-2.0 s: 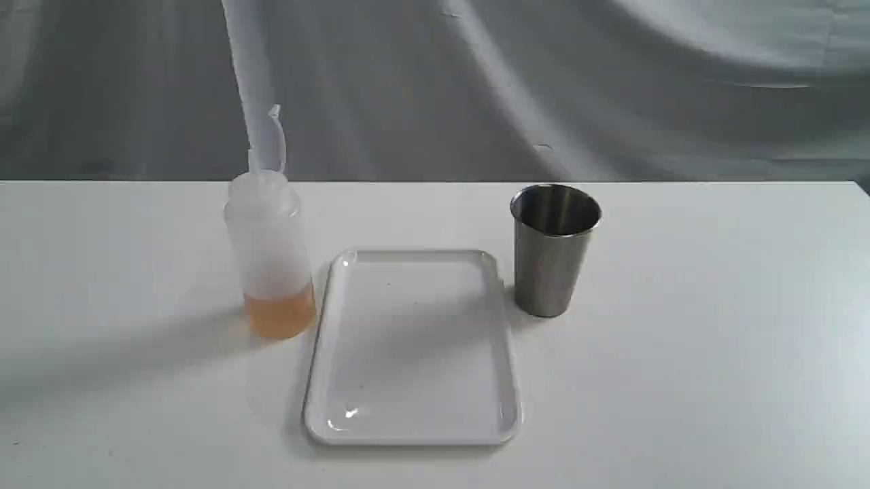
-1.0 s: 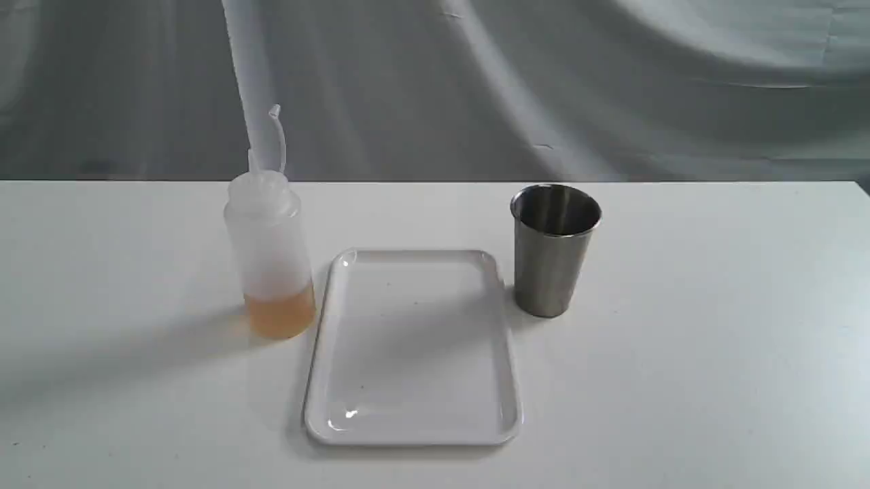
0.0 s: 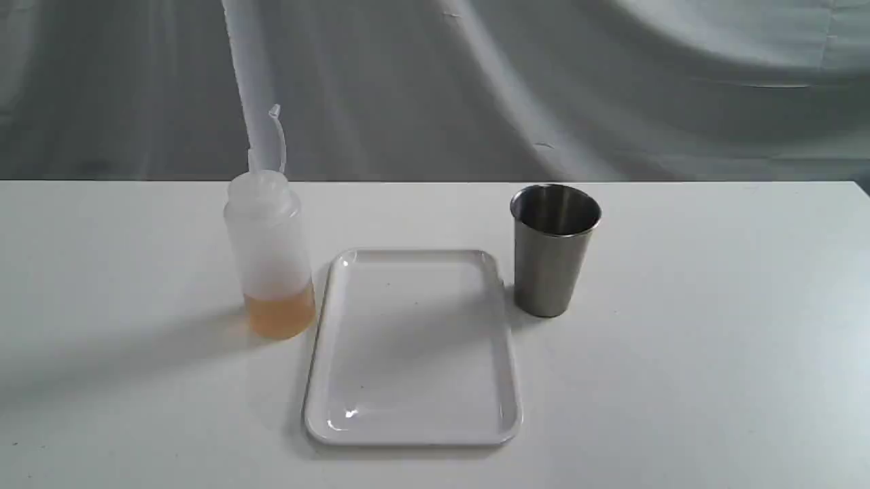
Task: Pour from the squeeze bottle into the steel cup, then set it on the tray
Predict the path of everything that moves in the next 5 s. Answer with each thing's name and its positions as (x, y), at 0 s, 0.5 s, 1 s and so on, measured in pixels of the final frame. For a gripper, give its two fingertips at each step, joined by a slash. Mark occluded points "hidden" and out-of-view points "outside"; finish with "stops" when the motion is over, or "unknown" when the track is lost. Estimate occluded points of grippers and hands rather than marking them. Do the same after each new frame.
robot's right gripper: outside (527, 151)/(527, 151) (279, 248)/(279, 248) (271, 329)/(271, 329) (281, 323)/(282, 323) (231, 354)/(332, 293) (246, 383)/(346, 325) (254, 305)/(352, 257) (225, 284)/(319, 240) (233, 269)/(324, 235) (231, 274)/(323, 243)

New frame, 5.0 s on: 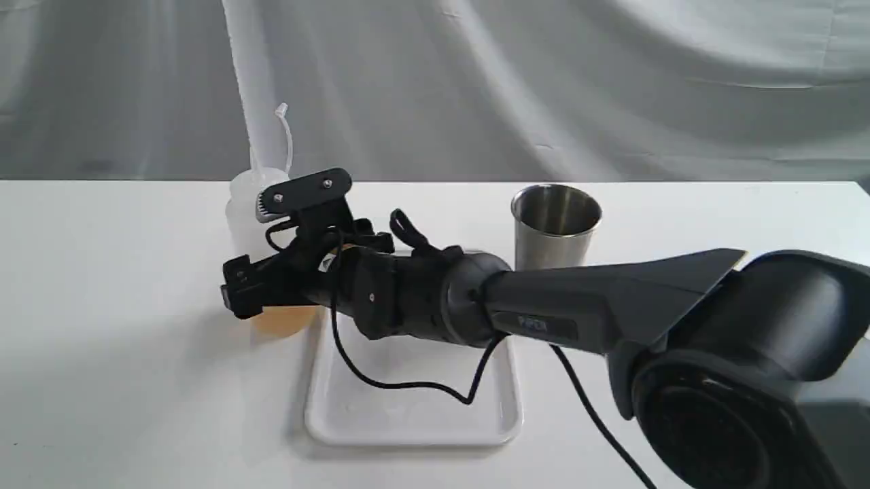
translucent squeeze bottle with amber liquid: (272, 251) (279, 249) (280, 250) (276, 159) (404, 84) (535, 124) (666, 164) (767, 197) (749, 196) (732, 166) (729, 189)
robot's right gripper: (231, 274)/(323, 243) (241, 269)/(315, 250) (240, 271)/(306, 254) (239, 191)/(309, 169) (391, 118)/(464, 88) (677, 118)/(768, 84) (701, 226)/(788, 191) (738, 227)/(818, 171) (717, 234)/(788, 180) (703, 188)/(766, 135) (701, 227)/(746, 167)

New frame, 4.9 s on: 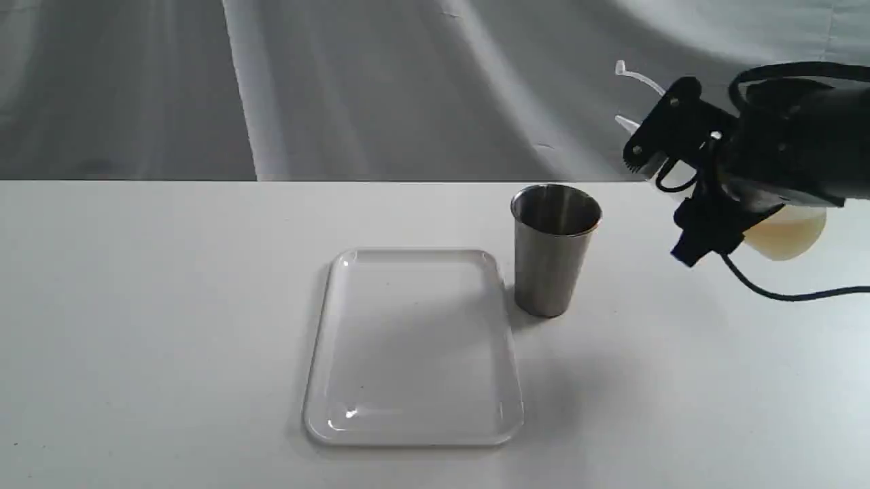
translucent squeeze bottle with amber liquid: (730, 190) (727, 185) (724, 180) (720, 175) (707, 178) (710, 165) (713, 156) (716, 151) (718, 149) (713, 157) (706, 170)
robot's right gripper: (708, 219)/(757, 160) (700, 227)/(737, 163) (691, 229)/(726, 164) (719, 208)/(747, 138) (711, 211)/(721, 139) (717, 190)/(718, 118) (727, 178)/(719, 106) (738, 171)/(723, 100) (739, 170)/(723, 100) (730, 173)/(714, 103) (702, 188)/(712, 117)

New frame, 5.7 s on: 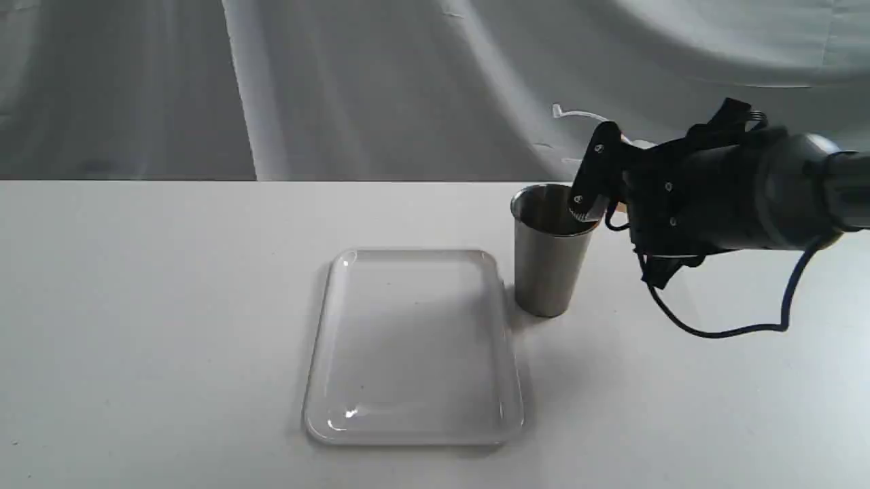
translucent squeeze bottle with amber liquid: (696, 187) (719, 137) (795, 62) (778, 24) (674, 9) (548, 15) (451, 76) (434, 127) (438, 177) (430, 222) (413, 249)
robot's right gripper: (687, 224)/(718, 159) (675, 186)/(733, 133) (768, 61)/(864, 15) (761, 22)/outside outside outside (398, 84)/(471, 84) (386, 131)/(455, 128) (397, 200)/(463, 187) (398, 244)/(461, 229) (371, 282)/(432, 257)

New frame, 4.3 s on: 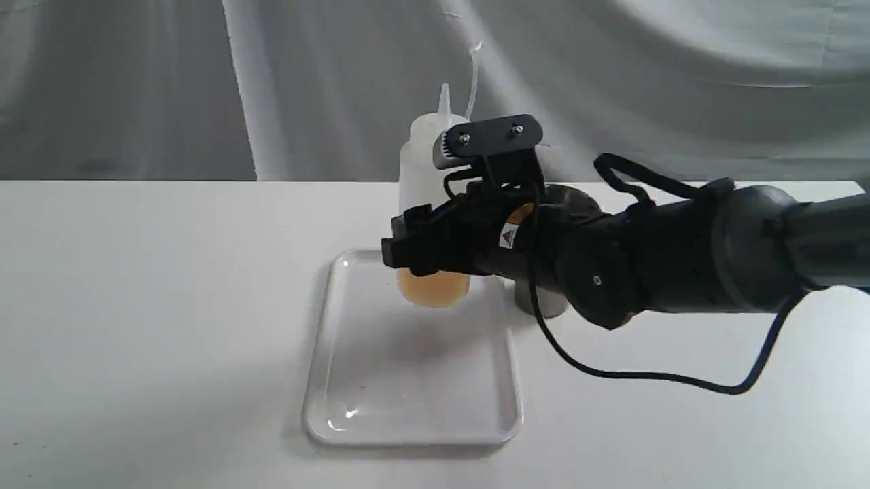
translucent squeeze bottle with amber liquid: (438, 211) (419, 239) (405, 264) (404, 271) (405, 274) (405, 275) (405, 284) stops
robot's right gripper: (398, 227)/(461, 213) (381, 264)/(443, 243) (369, 289)/(429, 263) (371, 295)/(430, 270) (372, 298)/(432, 272) (373, 299)/(432, 273) (374, 307)/(433, 282) (374, 307)/(433, 282) (364, 316)/(444, 279) (401, 309)/(489, 268) (491, 315)/(593, 270)

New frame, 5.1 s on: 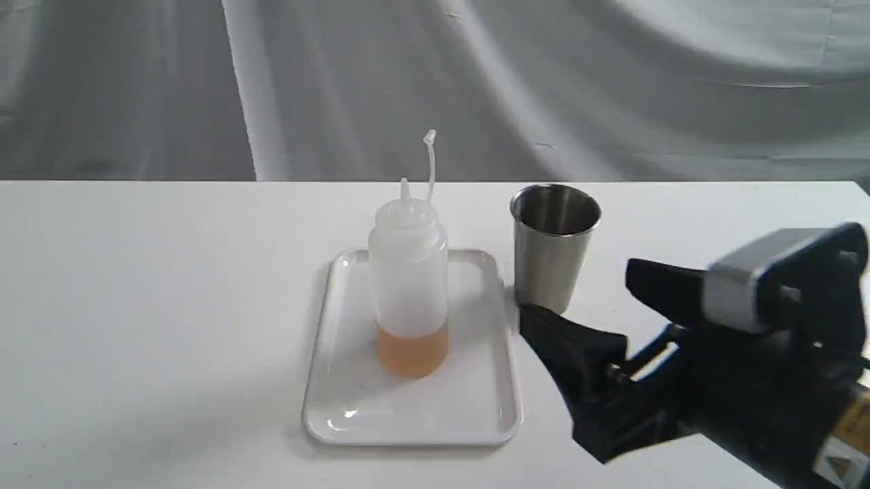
robot's right gripper: (521, 315)/(622, 271) (684, 313)/(685, 312) (717, 285)/(717, 285) outside outside outside outside outside stops

